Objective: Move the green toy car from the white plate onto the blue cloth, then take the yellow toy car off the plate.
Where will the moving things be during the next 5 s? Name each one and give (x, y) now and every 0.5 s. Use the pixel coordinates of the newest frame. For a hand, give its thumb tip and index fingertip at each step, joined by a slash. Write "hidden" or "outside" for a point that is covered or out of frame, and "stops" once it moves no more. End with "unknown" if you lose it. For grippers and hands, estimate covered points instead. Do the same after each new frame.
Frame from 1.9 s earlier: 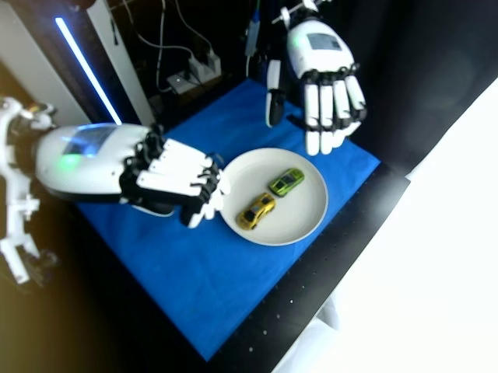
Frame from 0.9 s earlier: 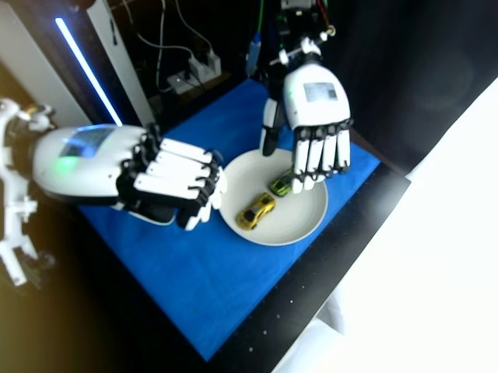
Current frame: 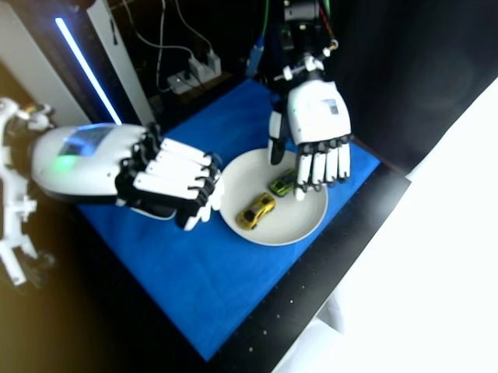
green toy car: (286, 182) (283, 180) (281, 178) (280, 178) (280, 179) (280, 179) (279, 169) (278, 160) (271, 145) (252, 124) (243, 125)
right robot hand: (275, 162)/(300, 198) (282, 165)/(300, 193) (287, 166)/(299, 189) (278, 165)/(295, 195) (274, 165)/(294, 199) (277, 166)/(297, 200) (276, 158)/(295, 184) (276, 150)/(293, 167) (268, 136)/(283, 149) (249, 115)/(258, 127) (233, 105)/(250, 128)

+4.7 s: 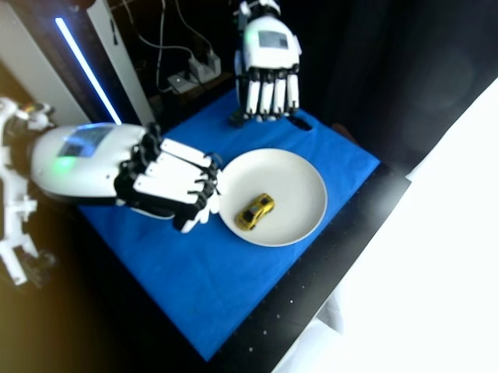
green toy car: (244, 116) (242, 131) stops
left robot hand: (205, 162)/(220, 191) (205, 163)/(220, 192) (204, 158)/(222, 185) (218, 181)/(245, 204) (238, 193)/(264, 207) (248, 194)/(276, 208) (253, 194)/(282, 211) (253, 197)/(280, 213) (248, 201)/(274, 216) (247, 203)/(269, 217) (245, 204)/(263, 216)
right robot hand: (242, 106)/(248, 118) (227, 103)/(251, 135) (241, 92)/(284, 113) (254, 93)/(300, 110) (252, 95)/(292, 113) (253, 96)/(294, 114) (252, 97)/(291, 115) stops

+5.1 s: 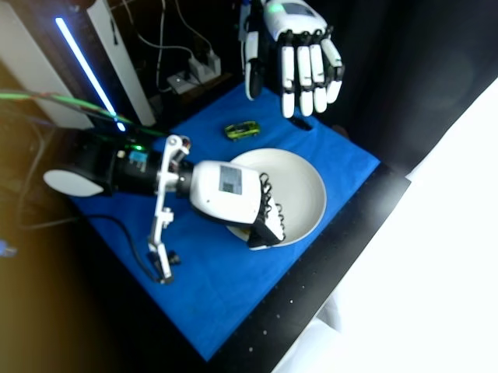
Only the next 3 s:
yellow toy car: (252, 215) (246, 206) (241, 198) (216, 162) (183, 167) (176, 179) (176, 189)
left robot hand: (244, 204)/(262, 215) (239, 196)/(258, 205) (233, 187)/(253, 195) (209, 150)/(231, 162) (177, 155)/(196, 168) (175, 158)/(195, 174) (179, 157)/(200, 176)

